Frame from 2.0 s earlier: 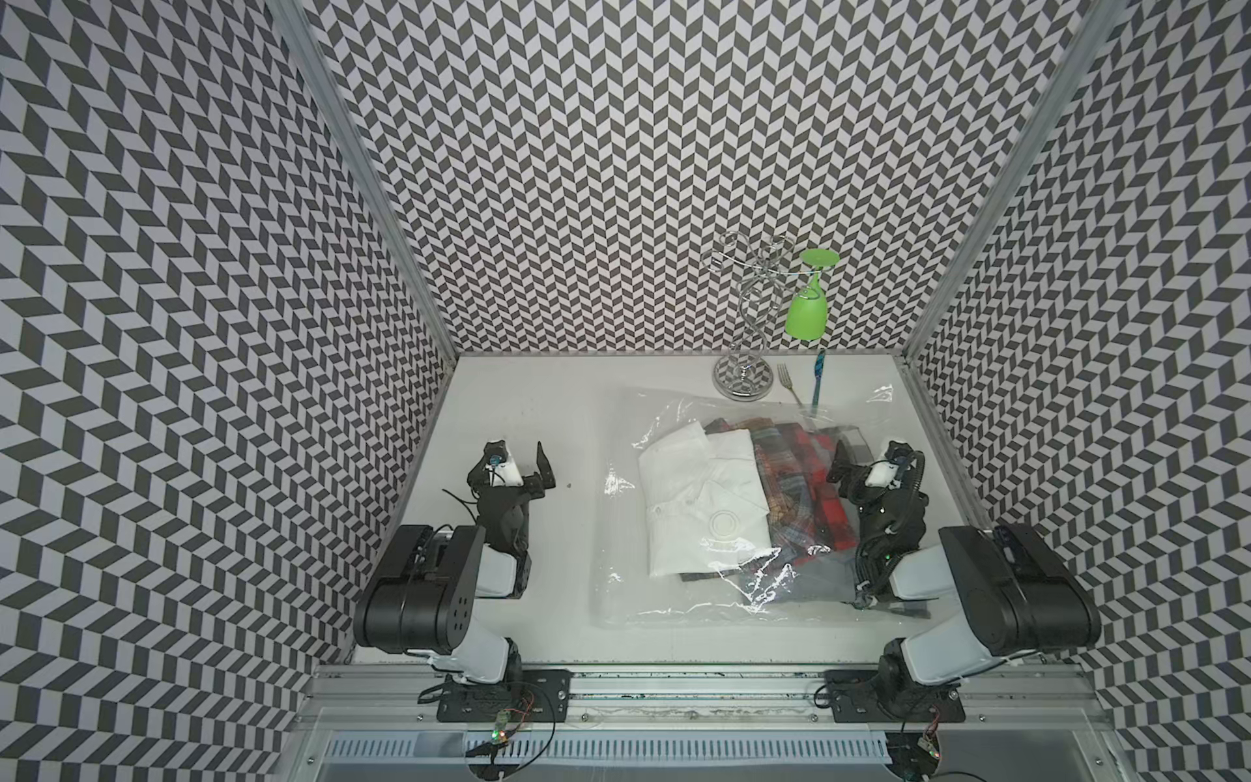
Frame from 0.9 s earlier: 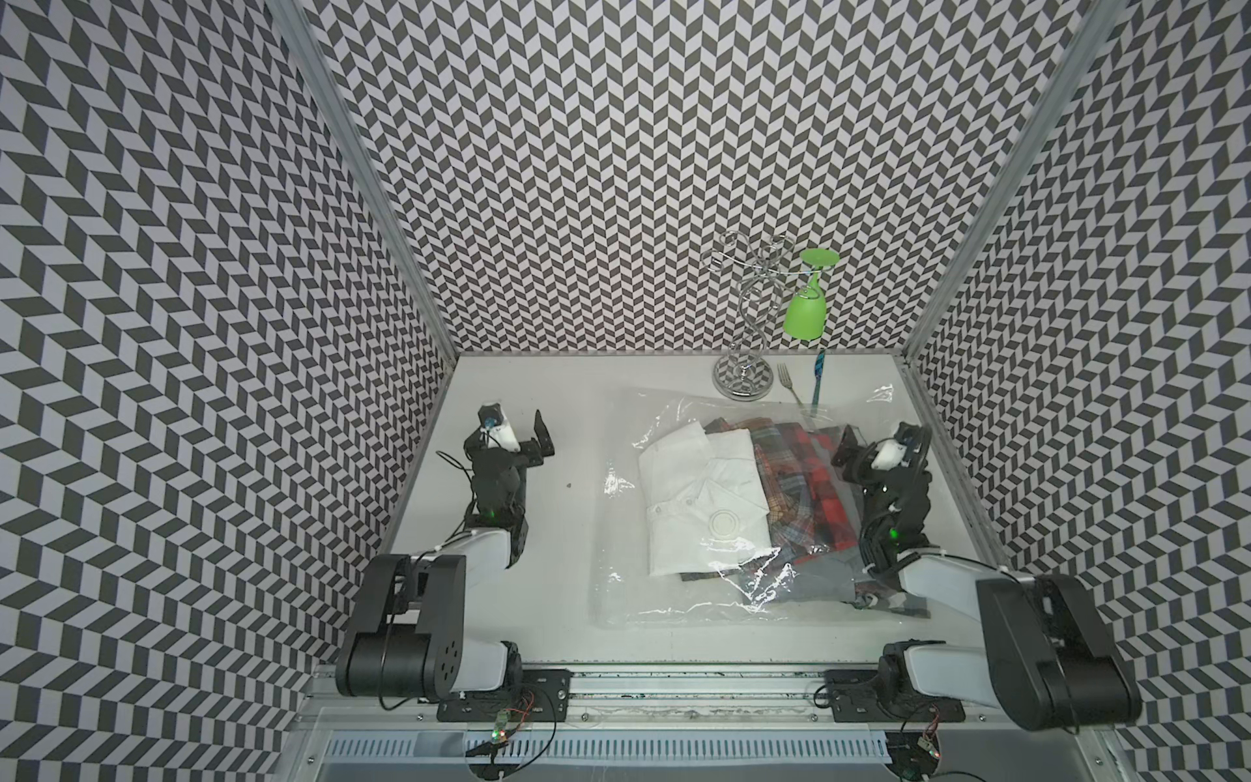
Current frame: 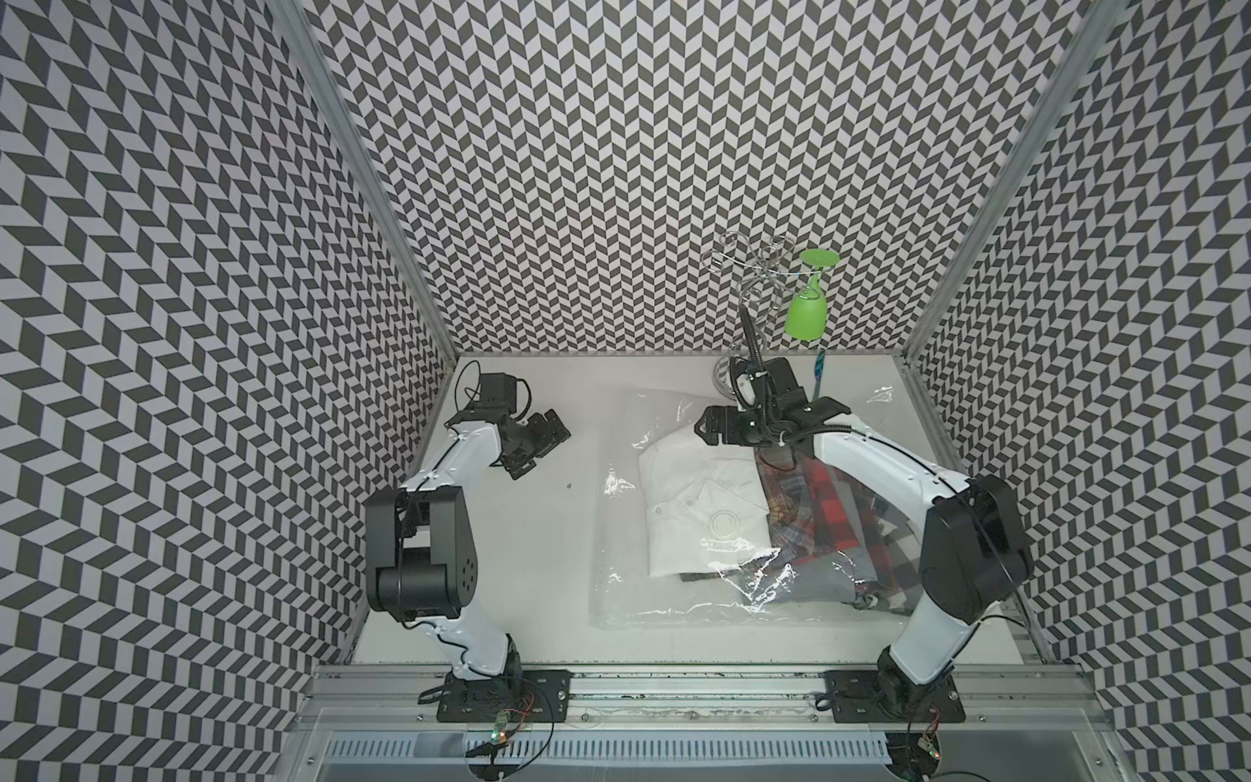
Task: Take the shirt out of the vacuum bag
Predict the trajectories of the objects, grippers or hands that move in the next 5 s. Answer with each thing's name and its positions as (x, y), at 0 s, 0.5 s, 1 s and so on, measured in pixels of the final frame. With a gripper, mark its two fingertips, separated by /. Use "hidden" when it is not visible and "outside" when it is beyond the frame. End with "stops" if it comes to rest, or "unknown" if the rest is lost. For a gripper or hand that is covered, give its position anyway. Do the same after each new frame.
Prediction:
left gripper: (551, 411)/(569, 434) (568, 440)/(586, 468) (587, 452)/(604, 483) (601, 451)/(621, 480) (610, 449)/(633, 475) (611, 476)/(635, 505) (621, 510)/(644, 535) (630, 520)/(650, 541) (636, 525)/(655, 543) (629, 517)/(648, 533) (615, 503)/(634, 516)
right gripper: (702, 416)/(700, 440) (701, 427)/(700, 453) (693, 432)/(691, 459) (682, 430)/(679, 457) (668, 426)/(656, 449) (674, 459)/(662, 481) (663, 446)/(653, 468) (638, 446)/(632, 470) (620, 453)/(619, 478) (619, 462)/(621, 483) (626, 469)/(628, 484)

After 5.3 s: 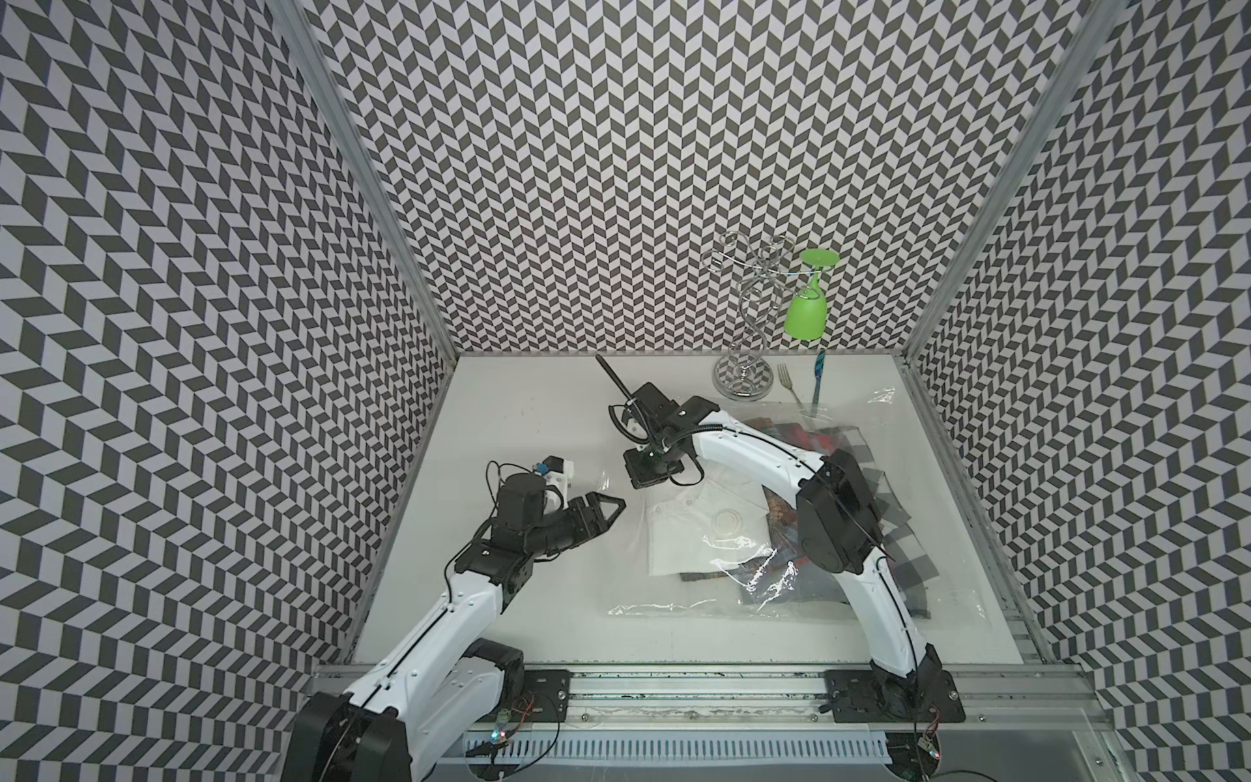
white folded shirt: (704, 499) (704, 499) (704, 499) (704, 499) (704, 499) (704, 499) (704, 499) (696, 503) (652, 504) (590, 500) (552, 501)
left gripper: (606, 495)/(625, 506) (602, 465)/(623, 477) (619, 462)/(634, 478) (639, 466)/(647, 485) (643, 454)/(648, 472) (648, 448)/(651, 463) (648, 453)/(651, 462) (632, 464)/(636, 470) (581, 482)/(585, 488) (511, 503)/(515, 509) (479, 511)/(482, 521)
right gripper: (629, 473)/(633, 485) (634, 458)/(636, 467) (636, 454)/(637, 461) (637, 456)/(637, 463) (638, 456)/(638, 463) (639, 456)/(639, 464) (647, 461)/(649, 469) (668, 463)/(670, 470) (680, 463)/(681, 468) stops

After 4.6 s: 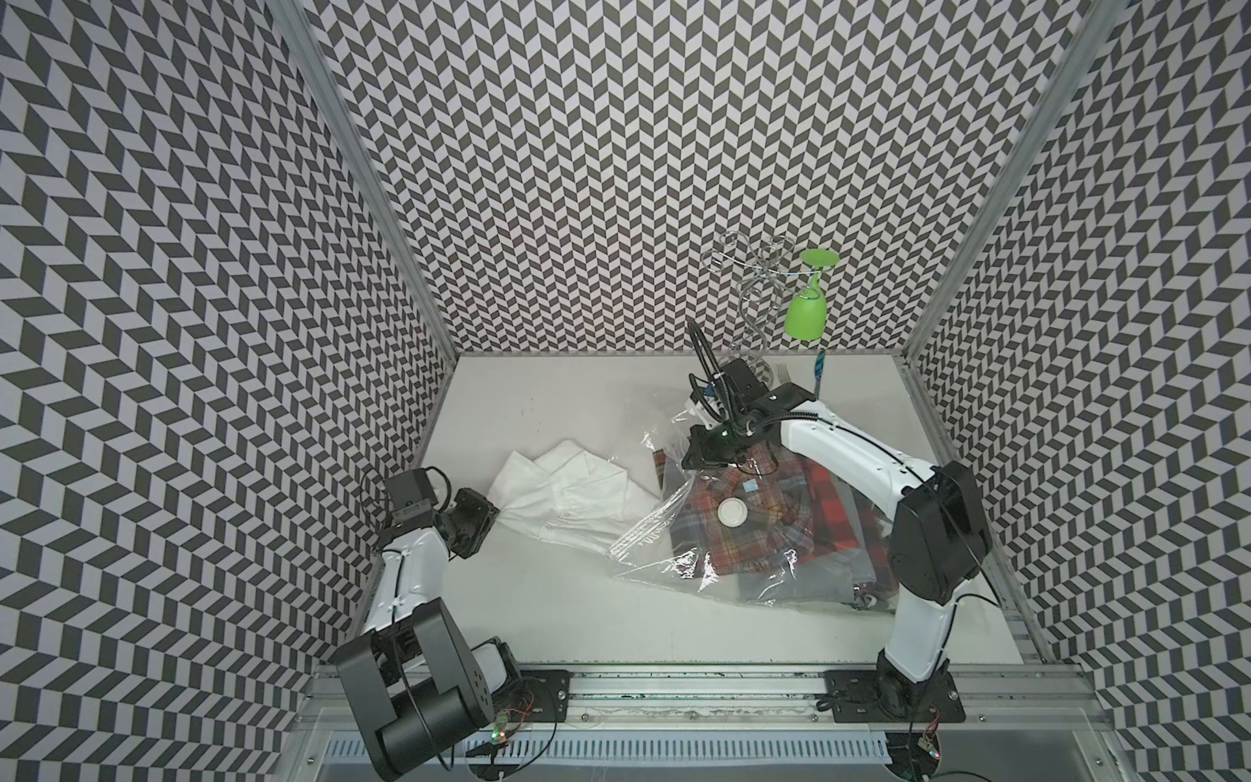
white folded shirt: (577, 500) (552, 502) (555, 507) (557, 510) (534, 471) (518, 416) (529, 405) stops
left gripper: (495, 506)/(498, 512) (490, 510)/(493, 520) (546, 504)/(548, 513) (592, 506)/(594, 516) (565, 475)/(567, 485) (549, 418)/(553, 428) (559, 390)/(567, 409) (584, 395)/(595, 417) (618, 421)/(632, 444) (646, 440)/(660, 464) (662, 436)/(669, 467)

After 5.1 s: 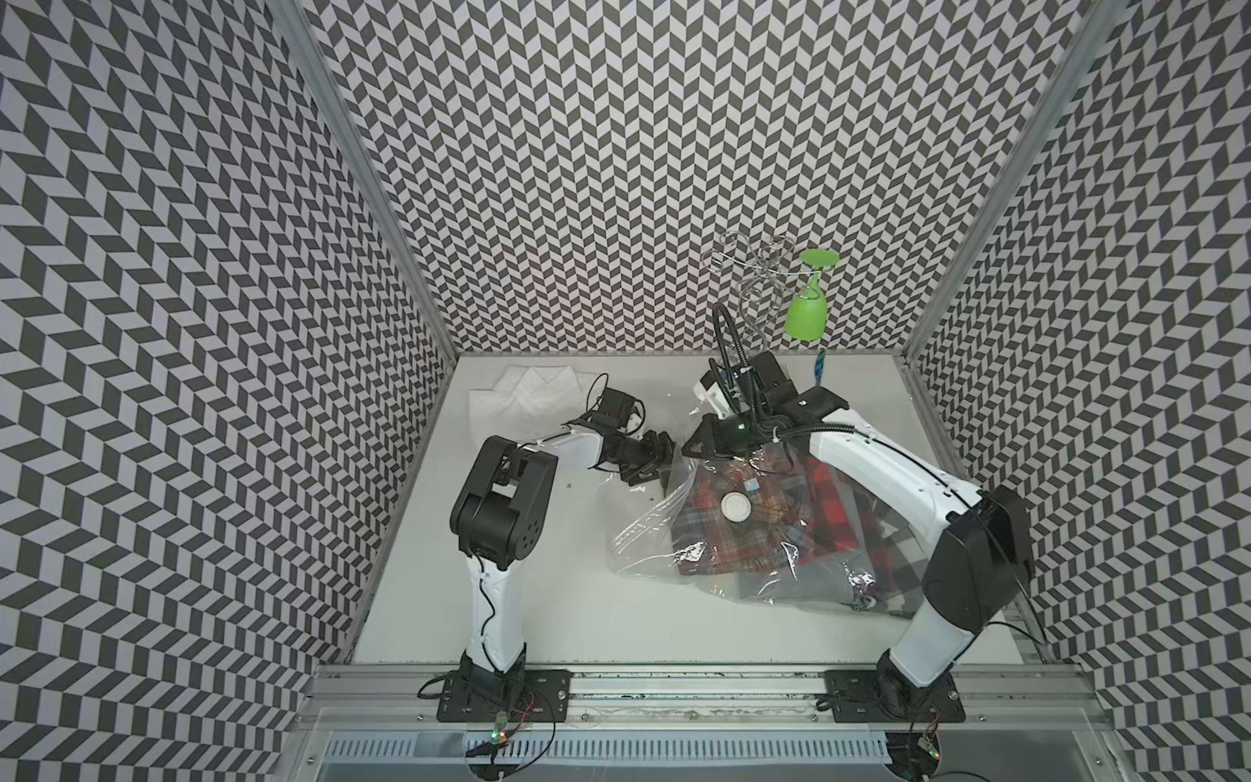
orange and grey plaid shirt: (737, 502) (737, 502) (737, 501) (735, 497) (725, 496) (701, 494) (641, 489) (620, 493) (617, 507) stops
left gripper: (667, 434)/(670, 467) (669, 452)/(670, 467) (669, 450)/(671, 460) (668, 440)/(670, 447) (659, 452)/(661, 457) (635, 455)/(637, 462) (577, 475)/(578, 482) (555, 494)/(558, 502) (552, 505)/(559, 518) (544, 420)/(561, 447) (574, 423)/(578, 456)
right gripper: (682, 448)/(682, 454) (684, 448)/(684, 454) (685, 453)/(685, 459) (691, 456)/(691, 462) (702, 458)/(702, 464) (708, 461)/(708, 467) stops

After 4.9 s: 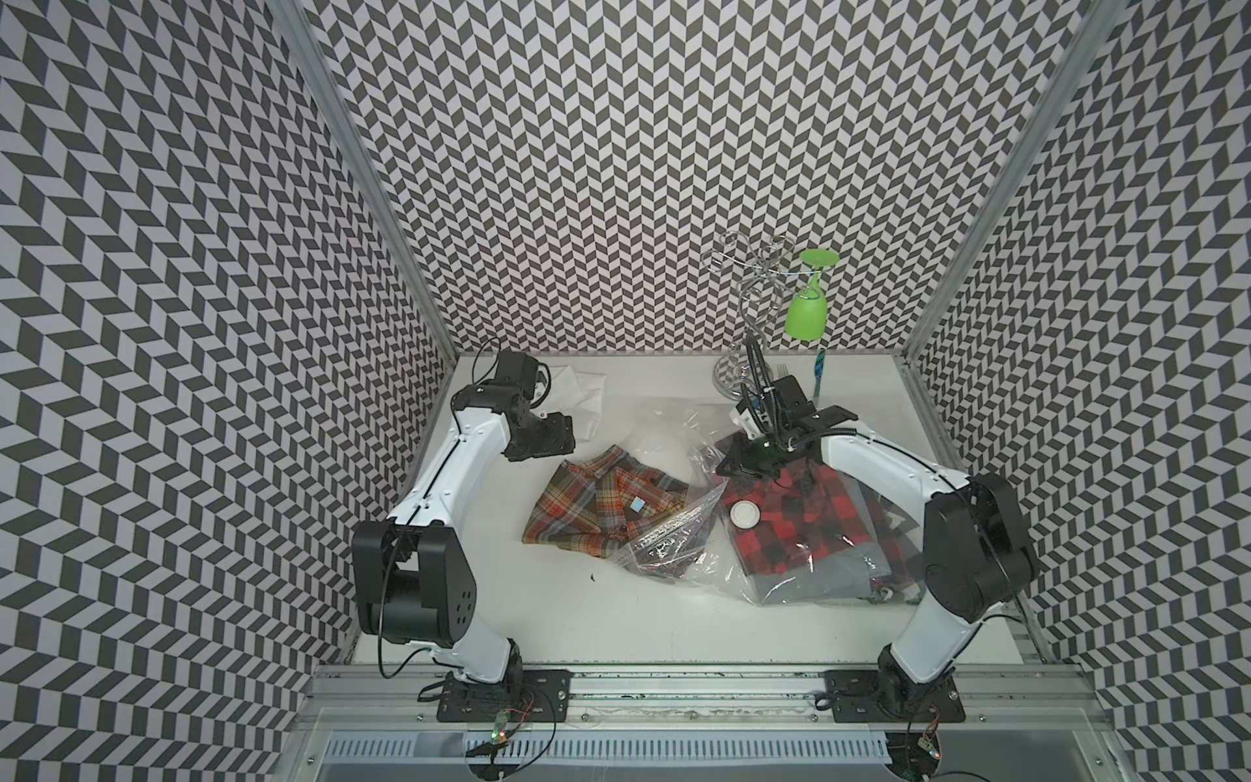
orange and grey plaid shirt: (614, 510) (614, 510) (614, 510) (614, 510) (616, 509) (614, 489) (592, 466) (566, 443) (564, 396) (551, 363) (564, 376)
left gripper: (569, 416)/(575, 450) (593, 449)/(592, 481) (593, 461)/(589, 490) (602, 464)/(597, 490) (605, 467)/(602, 479) (594, 435)/(594, 444) (564, 415)/(564, 425) (534, 392)/(536, 401) (527, 351)/(529, 358) (514, 322)/(516, 327) (527, 338)/(529, 344)

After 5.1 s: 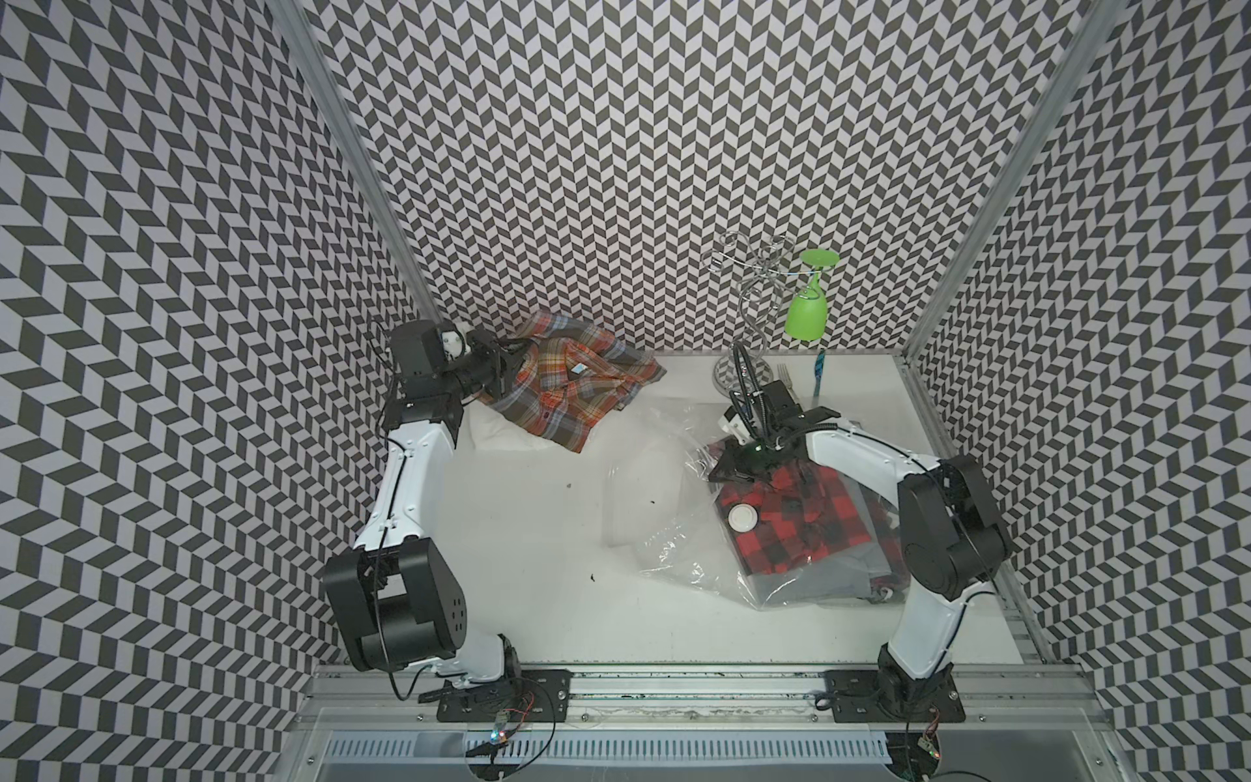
orange and grey plaid shirt: (567, 379) (565, 381) (556, 392) (547, 401) (539, 406) stops
left gripper: (530, 342)/(532, 348) (536, 345)/(537, 353) (527, 362)/(527, 369) (516, 377)/(515, 388) (494, 336)/(489, 371) (490, 304)/(508, 331) (570, 379)/(587, 397) (630, 432)/(647, 455) (668, 460)/(681, 486) (687, 456)/(692, 479) (704, 436)/(708, 459)
right gripper: (708, 475)/(710, 481) (706, 475)/(708, 481) (706, 475)/(708, 481) (706, 475)/(708, 481) (706, 475)/(708, 481) (704, 474)/(706, 479) (697, 465)/(699, 471) (691, 456)/(692, 461) (684, 450)/(685, 456) stops

